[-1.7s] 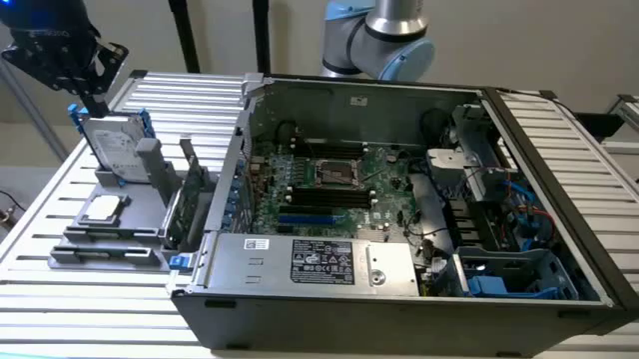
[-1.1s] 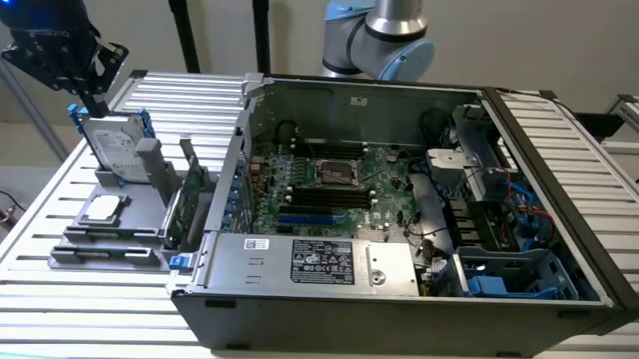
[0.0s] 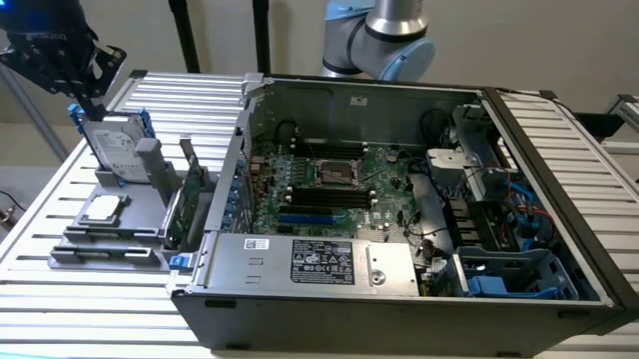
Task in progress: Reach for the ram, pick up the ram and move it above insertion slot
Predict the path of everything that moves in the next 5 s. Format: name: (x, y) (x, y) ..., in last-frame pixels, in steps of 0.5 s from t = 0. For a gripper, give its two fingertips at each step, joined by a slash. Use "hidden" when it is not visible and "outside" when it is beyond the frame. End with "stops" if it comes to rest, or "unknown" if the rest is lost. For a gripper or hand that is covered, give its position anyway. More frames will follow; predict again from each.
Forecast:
gripper: (102, 115)/(101, 115) (95, 127)/(95, 127) (88, 140)/(87, 140) (81, 156)/(80, 156) (76, 172)/(75, 172) (75, 177)/(75, 177) (76, 179)/(75, 179) (76, 180)/(76, 181) (77, 182)/(76, 182) stops

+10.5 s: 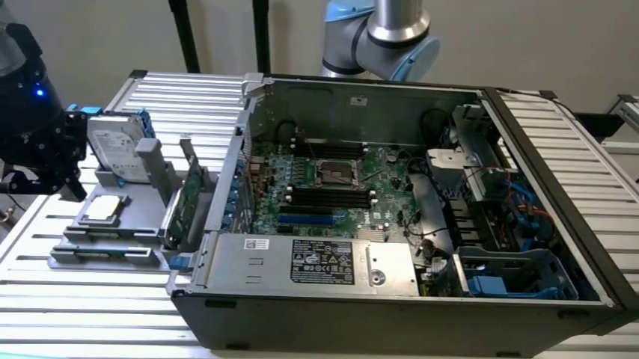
gripper: (79, 199)/(78, 199) (79, 199)/(78, 200) (82, 193)/(74, 206) (85, 193)/(74, 211) (87, 198)/(77, 215) (89, 204)/(79, 221) (91, 209)/(82, 226) (93, 214)/(84, 232) (95, 220)/(86, 237) (97, 225)/(88, 242) (99, 230)/(90, 247)

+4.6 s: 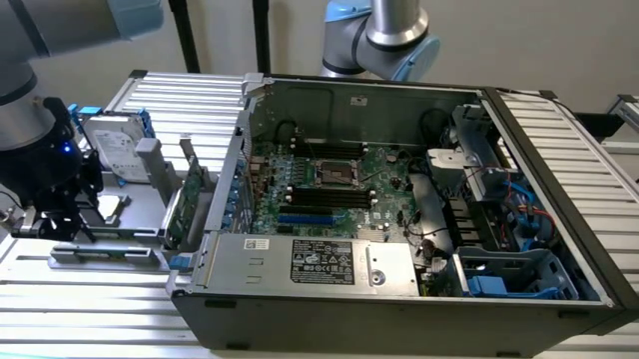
gripper: (97, 226)/(88, 243) (99, 231)/(91, 248) (102, 235)/(93, 252) (104, 239)/(96, 256) (106, 242)/(98, 259) (108, 245)/(100, 263) stops

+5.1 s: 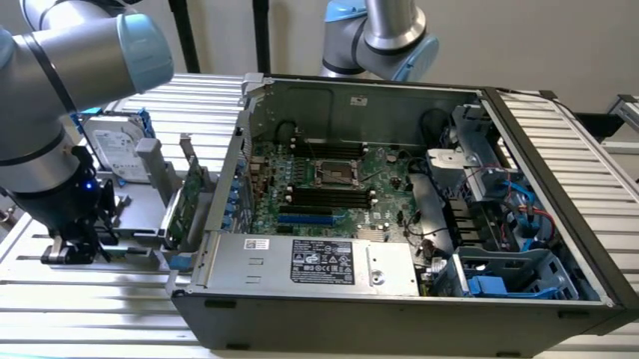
green RAM stick: (102, 253) (102, 253) (102, 253) (102, 253) (101, 252) (100, 251) (98, 249) (92, 240) (86, 231) (81, 222) (75, 213)
gripper: (110, 247)/(103, 264) (110, 249)/(104, 264) (108, 255)/(107, 258) (108, 255)/(107, 257) (108, 255)/(107, 257) (108, 255)/(107, 257) (105, 251)/(104, 253) (99, 244)/(98, 246) (93, 234)/(92, 237) (86, 225)/(85, 227) (81, 214)/(80, 216)

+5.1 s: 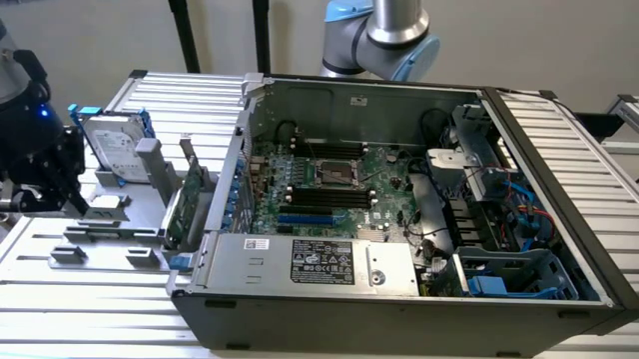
green RAM stick: (74, 211) (72, 201) (71, 190) (72, 180) (77, 170) (86, 160) (99, 151) (119, 144) (139, 140) (161, 138) (182, 135)
gripper: (80, 212)/(79, 214) (78, 200)/(77, 202) (80, 188)/(79, 190) (86, 178)/(84, 180) (93, 168)/(92, 170) (101, 158)/(100, 160) (116, 149)/(115, 151) (137, 142)/(136, 144) (159, 135)/(159, 137) (181, 130)/(181, 133) (202, 130)/(202, 132)

